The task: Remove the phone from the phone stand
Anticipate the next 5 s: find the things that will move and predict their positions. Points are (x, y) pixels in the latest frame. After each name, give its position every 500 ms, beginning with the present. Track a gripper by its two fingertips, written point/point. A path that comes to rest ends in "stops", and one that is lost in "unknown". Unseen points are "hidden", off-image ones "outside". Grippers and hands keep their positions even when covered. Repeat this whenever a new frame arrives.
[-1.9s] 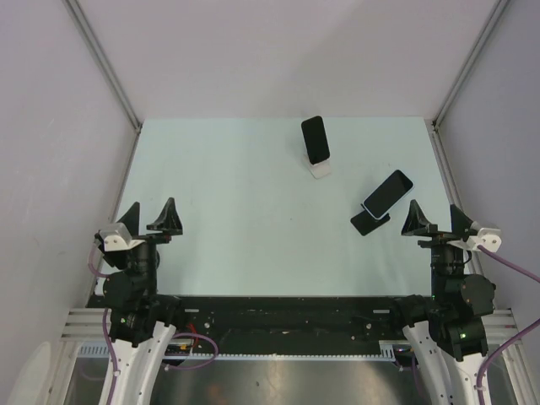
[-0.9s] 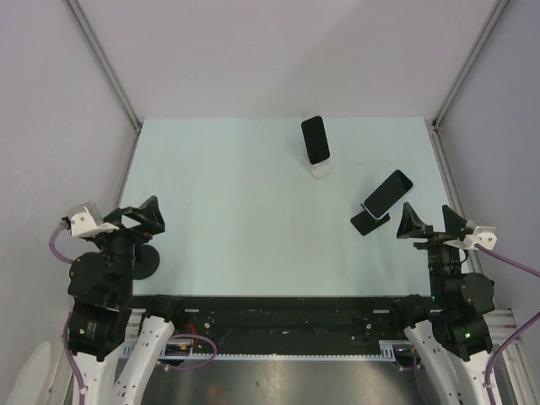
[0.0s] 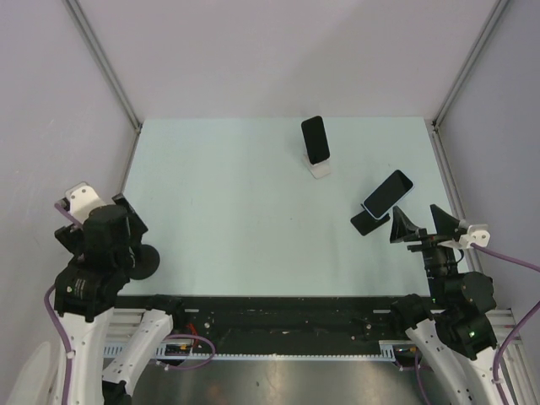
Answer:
black phone: hidden hidden hidden hidden hidden hidden (190, 213) (228, 206) (258, 201) stops
black clamp stand with round base: (134, 256) (134, 256) (134, 256) (134, 256) (137, 256) (156, 249) (198, 231) (241, 221) (270, 217) stops
robot's left gripper: (90, 239)/(125, 217) (88, 245)/(122, 223) (93, 245)/(124, 222) (94, 248)/(123, 225) (97, 245)/(122, 225) (113, 235)/(140, 219) (169, 205)/(197, 201) (225, 185)/(251, 189) (250, 183)/(274, 191) (255, 173)/(283, 186) (235, 160)/(265, 173)
robot's right gripper: (396, 205)/(431, 204) (394, 206)/(429, 203) (393, 207)/(428, 204) (393, 207)/(428, 204) (392, 207)/(427, 204) (392, 207)/(427, 204) (392, 207)/(427, 204) (388, 209)/(423, 203) (373, 210)/(407, 200) (361, 210)/(393, 196) (326, 207)/(350, 191)

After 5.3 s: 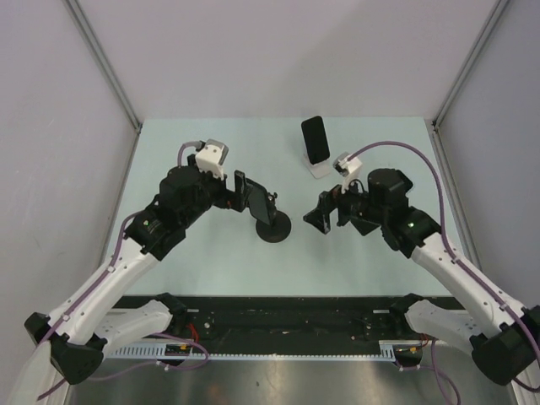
robot's left gripper: (221, 174)/(251, 185) (198, 179)/(230, 186) (217, 182)/(245, 192) (237, 189)/(261, 200) (239, 181)/(264, 193) (245, 173)/(270, 185) (250, 177)/(274, 189) (255, 184)/(275, 194) (254, 187)/(273, 198) (256, 191)/(273, 204) (254, 193)/(270, 207)
robot's right gripper: (304, 217)/(324, 200) (276, 222)/(290, 204) (268, 219)/(280, 203) (270, 215)/(274, 209) (270, 215)/(273, 209) (270, 214)/(274, 208) (269, 215)/(273, 210) (269, 215)/(273, 210) (271, 217)/(275, 211) (274, 221)/(277, 215) (282, 212)/(282, 212)

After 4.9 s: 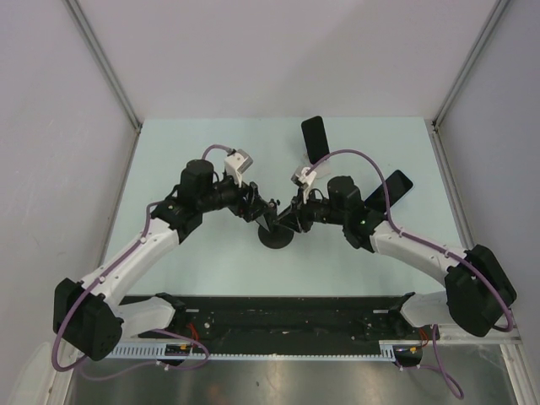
robot's left gripper: (256, 192)/(271, 206) (253, 193)/(270, 206) (254, 194)/(271, 207) (254, 192)/(271, 205) (257, 195)/(272, 209) (258, 198)/(273, 212) (258, 199)/(273, 213) (259, 200)/(273, 214) (260, 201)/(275, 215) (261, 200)/(275, 214) (268, 205)/(278, 222)
robot's right gripper: (277, 219)/(279, 215) (271, 226)/(282, 210) (264, 226)/(276, 209) (267, 219)/(269, 217) (273, 220)/(276, 216) (277, 222)/(280, 217) (278, 222)/(281, 218) (278, 227)/(287, 211) (276, 226)/(285, 211) (280, 218)/(280, 217) (285, 218)/(287, 215)

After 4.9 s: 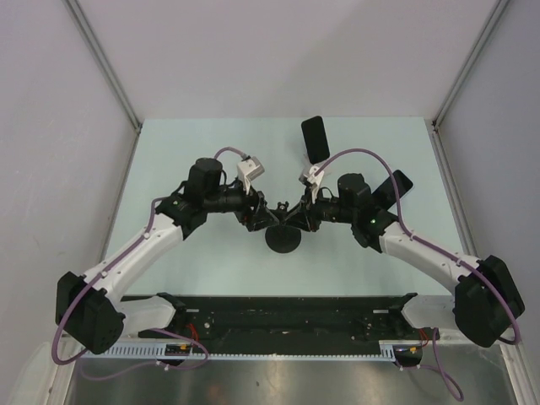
black phone: (267, 213) (267, 213) (270, 209) (259, 200) (258, 201) (257, 200) (255, 194) (255, 194) (254, 193) (253, 195) (248, 195)
robot's left gripper: (267, 204)/(278, 220) (268, 205)/(279, 221) (272, 199)/(284, 216) (247, 183)/(264, 194) (248, 185)/(266, 195) (249, 187)/(266, 195) (225, 177)/(248, 188) (240, 191)/(262, 196) (243, 186)/(266, 189) (248, 188)/(269, 191) (244, 189)/(264, 191)
robot's right gripper: (284, 218)/(286, 215) (282, 218)/(284, 214) (282, 209)/(287, 204) (290, 207)/(308, 187) (274, 227)/(287, 200) (268, 213)/(269, 211) (267, 209)/(269, 207) (262, 212)/(263, 211) (261, 210)/(263, 209) (260, 212)/(262, 211) (253, 216)/(273, 200)

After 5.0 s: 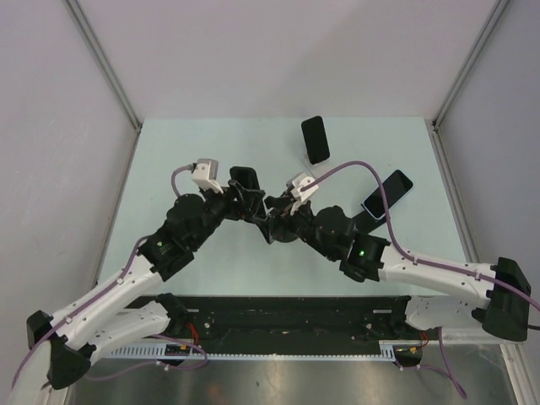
black phone: (248, 195) (206, 187) (170, 190) (153, 201) (154, 204) (154, 204) (155, 203) (155, 203) (155, 203) hidden hidden
robot's left gripper: (241, 188)/(261, 190) (196, 183)/(218, 182) (162, 186)/(183, 185) (145, 199)/(164, 197) (149, 202)/(168, 201) (148, 201)/(167, 201) (146, 200)/(170, 200) (143, 189)/(168, 187) (163, 151)/(193, 150) (176, 187)/(207, 188) (179, 189)/(211, 192)
robot's right gripper: (253, 215)/(275, 199) (303, 201)/(332, 184) (326, 210)/(352, 196) (322, 216)/(347, 200) (321, 218)/(344, 201) (320, 218)/(344, 201) (320, 218)/(344, 201) (320, 218)/(344, 201) (296, 219)/(320, 203) (271, 212)/(293, 199) (281, 211)/(287, 207)

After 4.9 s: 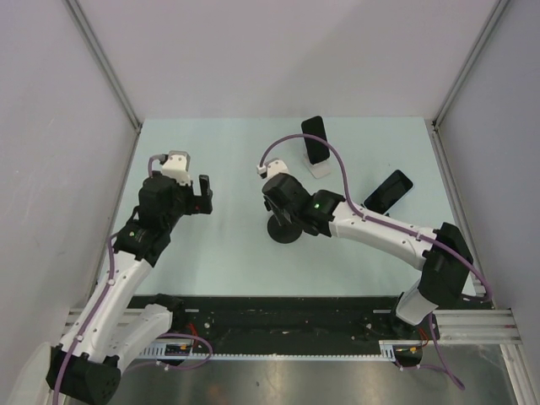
black clamp stand with round base: (283, 219) (316, 193) (399, 131) (408, 146) (405, 149) stops
phone in light blue case: (387, 194) (387, 194) (387, 194) (387, 194) (387, 194) (387, 194) (387, 194) (387, 194) (386, 192) (382, 181) (326, 195)
robot's left gripper: (179, 189)/(210, 191) (182, 190)/(213, 194) (186, 190)/(217, 195) (190, 192)/(220, 198) (191, 192)/(221, 198) (191, 191)/(221, 198) (197, 191)/(227, 200) (205, 193)/(233, 203) (213, 194)/(239, 205) (228, 195)/(253, 208) (257, 195)/(281, 211)
robot's right gripper: (280, 210)/(287, 207) (317, 182)/(325, 178) (401, 118)/(409, 117) (415, 136)/(422, 136) (407, 132)/(419, 133) (402, 116)/(432, 117) (408, 144)/(435, 155) (398, 180)/(414, 191) (404, 181)/(405, 182) (399, 172)/(401, 173) (340, 179)/(341, 179)

